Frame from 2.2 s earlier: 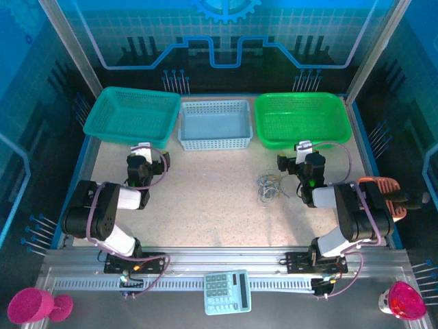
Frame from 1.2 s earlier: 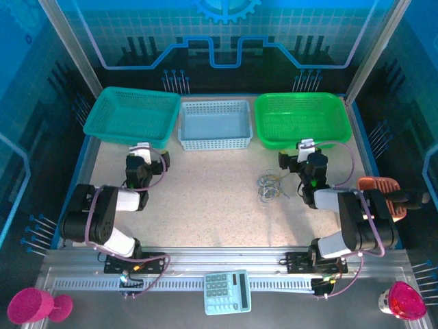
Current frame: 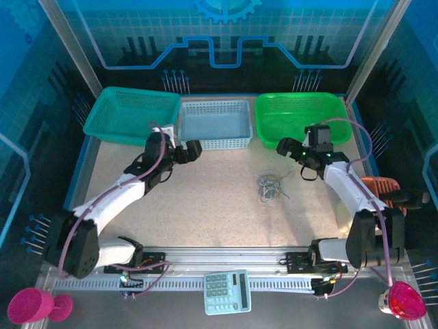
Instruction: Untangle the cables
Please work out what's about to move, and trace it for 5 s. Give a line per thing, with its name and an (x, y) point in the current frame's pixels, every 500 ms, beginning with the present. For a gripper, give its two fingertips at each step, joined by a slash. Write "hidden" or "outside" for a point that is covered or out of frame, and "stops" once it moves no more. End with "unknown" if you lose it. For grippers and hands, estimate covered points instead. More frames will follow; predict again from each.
robot's left gripper: (176, 147)/(197, 144) (196, 142)/(215, 137) (202, 136)/(221, 131) (171, 134)/(192, 126) (155, 152)/(174, 141) (155, 139)/(173, 127) (156, 141)/(173, 129) (172, 146)/(189, 137) (183, 151)/(200, 143) stops
robot's right gripper: (282, 147)/(302, 156) (277, 142)/(296, 153) (278, 136)/(296, 147) (277, 133)/(295, 145) (275, 128)/(292, 140) (277, 138)/(294, 148) (289, 162)/(300, 169) (289, 168)/(296, 171) (290, 167)/(295, 169) (292, 169)/(292, 169) (272, 143)/(272, 144)

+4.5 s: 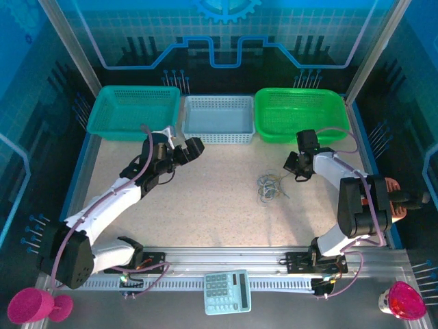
yellow cable: (276, 181) (276, 181) (276, 181) (276, 181) (276, 181) (266, 175) (250, 165) (247, 157) (238, 139) (243, 125) (276, 109)
white cable: (270, 188) (270, 188) (270, 188) (270, 188) (270, 188) (264, 187) (255, 184) stops
blue cable: (268, 186) (268, 186) (268, 186) (268, 186) (268, 186) (261, 183) (250, 178) stops
tangled bundle of thin cables: (270, 188) (270, 188) (270, 188) (270, 188) (270, 188) (264, 186) (254, 183) stops
robot's left gripper: (184, 153)/(201, 144) (185, 154)/(202, 145) (185, 153)/(203, 145) (187, 155)/(205, 146) (188, 155)/(205, 147) (190, 155)/(207, 147) (200, 152)/(216, 145) (207, 153)/(223, 150) (219, 154)/(234, 153) (214, 156)/(230, 155) (210, 155)/(227, 153)
robot's right gripper: (292, 169)/(292, 169) (272, 144)/(273, 144) (285, 158)/(299, 165) (287, 167)/(297, 172) (290, 170)/(291, 170) (280, 152)/(280, 153) (254, 136)/(254, 136) (251, 126)/(251, 126) (249, 113)/(249, 113) (254, 98)/(255, 98) (290, 78)/(290, 78)

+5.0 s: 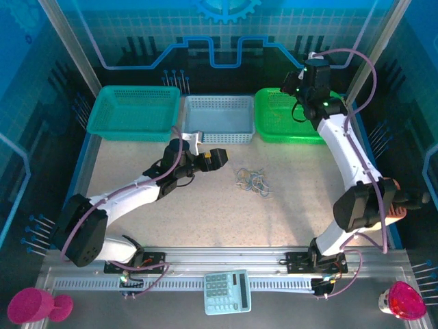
robot's left gripper: (210, 155)/(227, 153) (210, 155)/(227, 153) (210, 155)/(226, 153) (210, 156)/(227, 153) (204, 162)/(222, 157) (201, 166)/(220, 160) (202, 166)/(220, 160) (204, 166)/(222, 160) (205, 165)/(224, 159) stops
robot's right gripper: (290, 78)/(290, 78) (288, 96)/(289, 97) (280, 102)/(294, 108) (263, 129)/(279, 135) (261, 165)/(281, 171) (267, 176)/(281, 180) (270, 184)/(280, 189) (271, 183)/(279, 188) (270, 185)/(275, 188) (274, 178)/(274, 178) (270, 155)/(271, 155)

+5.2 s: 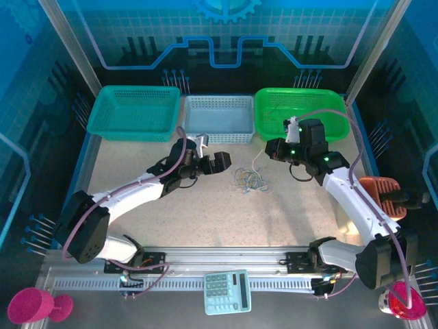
white cable: (254, 173) (242, 168) (242, 161) (244, 144) (249, 121) (250, 111) (245, 124) (234, 140) (224, 151) (222, 151) (218, 150)
blue cable: (246, 178) (236, 175) (233, 174) stops
tangled bundle of thin cables: (250, 182) (239, 180) (240, 183) (243, 185) stops
robot's left gripper: (213, 162)/(230, 159) (226, 154)/(243, 155) (238, 158)/(254, 161) (240, 166)/(253, 169) (238, 171)/(251, 173) (237, 165)/(250, 168) (225, 152)/(240, 162) (220, 113)/(236, 128) (228, 113)/(236, 124) (234, 120)/(236, 122) (236, 119)/(236, 119)
robot's right gripper: (265, 147)/(265, 147) (259, 137)/(259, 137) (257, 125)/(258, 125) (260, 94)/(261, 94) (279, 60)/(279, 60) (281, 57)/(282, 57) (272, 74)/(272, 74) (248, 98)/(248, 98) (238, 108)/(238, 108) (233, 110)/(234, 110) (232, 110)/(233, 110)

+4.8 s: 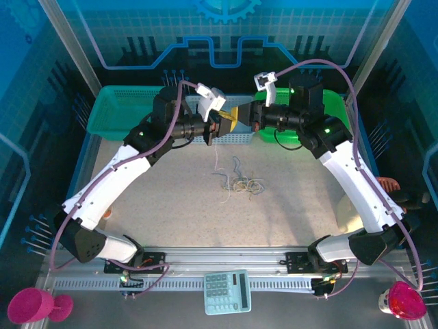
white cable: (220, 154) (214, 145) (160, 97) (146, 96) (141, 110) (149, 123) (151, 127) stops
robot's left gripper: (236, 121)/(236, 121) (217, 99)/(217, 99) (160, 38)/(161, 38) (139, 32)/(140, 32) (136, 85)/(139, 85) (122, 89)/(142, 79) (152, 102)/(171, 93) (165, 159)/(181, 146) (158, 158)/(173, 143) (158, 158)/(173, 144) (162, 156)/(176, 142)
robot's right gripper: (232, 111)/(233, 111) (227, 116)/(236, 113) (230, 135)/(241, 134) (240, 141)/(251, 140) (244, 148)/(256, 148) (245, 154)/(258, 155) (245, 159)/(259, 160) (222, 168)/(231, 165) (220, 176)/(230, 170) (224, 180)/(230, 176) (224, 169)/(225, 169)

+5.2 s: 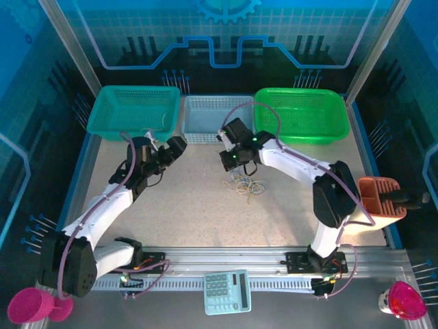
blue cable: (235, 173) (235, 172) (235, 172) (235, 171) (238, 162) (240, 144) (232, 123) (220, 101) (199, 80) (196, 73) (209, 81)
robot's left gripper: (171, 156)/(184, 143) (205, 149)/(215, 141) (221, 149)/(227, 144) (228, 148)/(228, 148) (236, 127)/(236, 127) (236, 98)/(236, 98) (216, 56)/(216, 55) (199, 16)/(199, 16) outside outside (198, 4)/(198, 3)
robot's right gripper: (226, 162)/(227, 162) (232, 163)/(232, 162) (230, 161)/(230, 161) (229, 161)/(230, 161) (228, 168)/(235, 167) (233, 173)/(241, 172) (234, 176)/(245, 175) (238, 179)/(249, 179) (238, 178)/(249, 177) (235, 172)/(250, 172) (244, 149)/(261, 150)

